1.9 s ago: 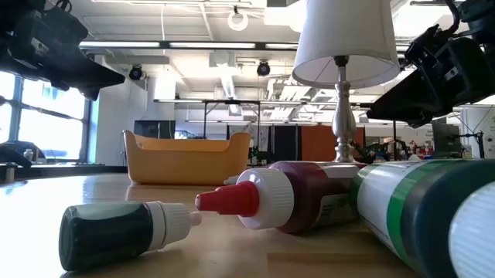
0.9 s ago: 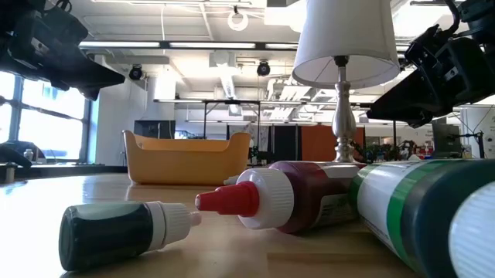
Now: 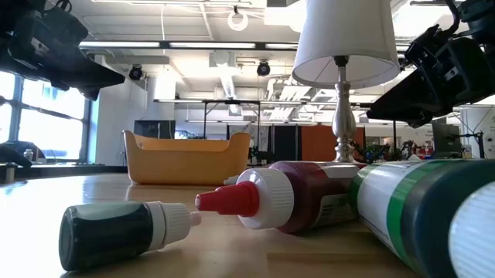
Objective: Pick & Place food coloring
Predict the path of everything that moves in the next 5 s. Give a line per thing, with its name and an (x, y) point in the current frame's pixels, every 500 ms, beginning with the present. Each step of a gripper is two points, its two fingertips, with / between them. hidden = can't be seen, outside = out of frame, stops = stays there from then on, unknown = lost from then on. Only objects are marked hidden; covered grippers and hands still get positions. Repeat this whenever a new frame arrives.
robot's left gripper: (122, 84)/(122, 84) (122, 84)/(122, 84) (122, 83)/(122, 83) (122, 83)/(122, 83) (126, 78)/(126, 78) (126, 77)/(126, 77) (128, 78)/(128, 78) (129, 75)/(129, 75) (128, 73)/(128, 73) (133, 57)/(133, 57) (133, 58)/(133, 58)
robot's right gripper: (370, 108)/(367, 113) (370, 108)/(367, 113) (370, 108)/(367, 113) (370, 108)/(367, 113) (370, 108)/(367, 113) (370, 108)/(367, 113) (370, 109)/(366, 113) (371, 111)/(366, 111) (375, 82)/(366, 84) (394, 54)/(379, 59) (360, 20)/(356, 29)

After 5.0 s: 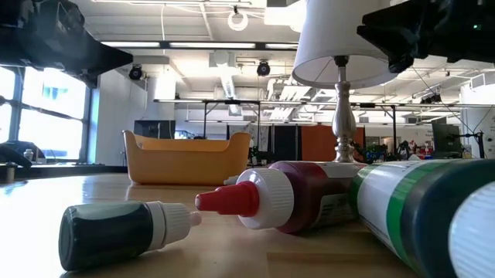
orange food coloring bottle: hidden hidden hidden hidden hidden hidden (274, 75) (217, 89) (207, 129) (206, 129) (201, 119)
robot's left gripper: (133, 58)/(133, 58) (135, 57)/(135, 57) (134, 65)/(134, 65) (133, 72)/(133, 72) (133, 74)/(133, 74) (133, 74)/(133, 74) (133, 74)/(133, 74) (133, 74)/(133, 74) (133, 74)/(133, 74) (139, 78)/(138, 74) (154, 98)/(155, 95)
robot's right gripper: (360, 20)/(356, 29) (300, 61)/(300, 67) (284, 146)/(284, 148) (290, 170)/(288, 173) (295, 189)/(293, 190) (288, 165)/(287, 168) (249, 65)/(249, 70) (195, 72)/(198, 76) (185, 113)/(190, 116) (188, 120)/(193, 122) (179, 97)/(183, 102)

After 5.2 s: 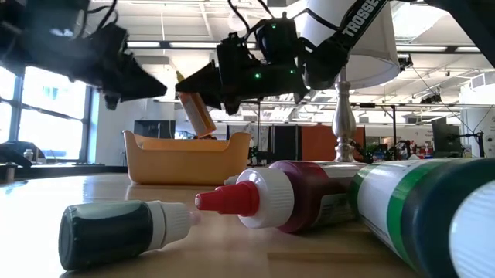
orange food coloring bottle: (196, 109) (183, 116) hidden hidden hidden hidden hidden hidden hidden hidden hidden
orange plastic basket: (187, 161) (187, 161) (188, 161) (188, 161) (189, 161) (189, 161) (198, 156) (206, 149) (210, 144) (212, 148) (220, 161)
robot's left gripper: (168, 91)/(170, 88) (192, 89)/(193, 87) (182, 86)/(184, 85) (177, 96)/(179, 95) (176, 98)/(178, 97) (178, 94)/(180, 93) (180, 90)/(182, 88) (179, 91)/(181, 90) (176, 97)/(178, 97) (176, 98)/(178, 97) (183, 89)/(185, 87)
robot's right gripper: (177, 86)/(180, 92) (175, 86)/(178, 92) (194, 111)/(195, 113) (203, 128)/(205, 131) (225, 112)/(220, 111) (224, 131)/(218, 130) (234, 161)/(227, 159) (251, 180)/(240, 175) (249, 182)/(239, 177) (240, 156)/(233, 151) (243, 135)/(235, 128)

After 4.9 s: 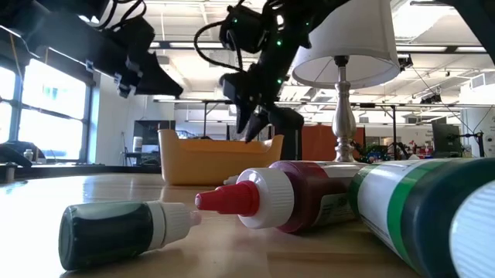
orange food coloring bottle: hidden hidden hidden hidden (224, 144) (221, 118) (225, 107) (248, 132) (261, 144) (262, 152) (257, 154)
orange plastic basket: (220, 161) (220, 161) (220, 159) (223, 159) (230, 161) (230, 161) (230, 161) (230, 161) (230, 161) (230, 161) (234, 161)
robot's left gripper: (181, 91)/(183, 89) (183, 89)/(185, 87) (183, 90)/(185, 87) (183, 90)/(185, 88) (183, 90)/(185, 88) (184, 89)/(186, 86) (187, 84)/(190, 75) (187, 83)/(190, 75) (186, 85)/(189, 77) (188, 82)/(190, 73) (188, 81)/(190, 72)
robot's right gripper: (247, 139)/(239, 131) (242, 149)/(235, 143) (246, 181)/(237, 176) (246, 183)/(238, 180) (251, 150)/(245, 146) (243, 111)/(236, 104) (242, 94)/(233, 86) (262, 114)/(252, 110) (268, 127)/(257, 125) (270, 137)/(259, 135) (269, 143)/(252, 139)

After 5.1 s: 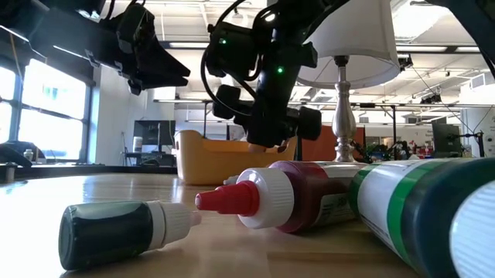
orange food coloring bottle: (256, 154) (251, 153) (247, 152) stops
robot's left gripper: (188, 81)/(190, 72) (188, 81)/(190, 72) (188, 81)/(190, 72) (188, 80)/(189, 70) (181, 95)/(182, 88) (181, 91)/(181, 82) stops
robot's right gripper: (270, 142)/(252, 137) (269, 137)/(253, 132) (268, 128)/(253, 121) (286, 108)/(277, 97) (302, 108)/(301, 108) (316, 98)/(301, 105) (379, 121)/(344, 124) (365, 145)/(331, 144) (390, 186)/(353, 178) (374, 202)/(344, 195) (358, 199)/(331, 193)

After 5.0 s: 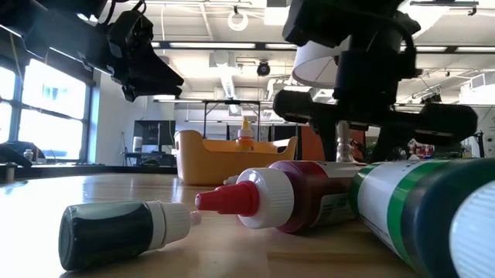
yellow food coloring bottle: hidden hidden hidden (275, 103) (258, 75) (240, 46) (234, 45) (234, 46) (234, 47) (220, 77) (212, 92)
robot's left gripper: (181, 91)/(183, 82) (181, 92)/(182, 83) (181, 91)/(184, 83) (184, 84)/(187, 74) (192, 64)/(195, 52) (226, 42)/(227, 28) (235, 36)/(235, 20) (235, 36)/(235, 27) (234, 38)/(235, 28) (224, 67)/(226, 60) (216, 92)/(220, 88)
robot's right gripper: (358, 199)/(331, 193) (349, 196)/(328, 192) (252, 64)/(248, 62) (260, 77)/(262, 79) (254, 62)/(255, 67) (225, 18)/(224, 27) (220, 14)/(220, 23) (221, 11)/(220, 20) (220, 13)/(221, 25) (236, 33)/(239, 40) (286, 54)/(288, 63)

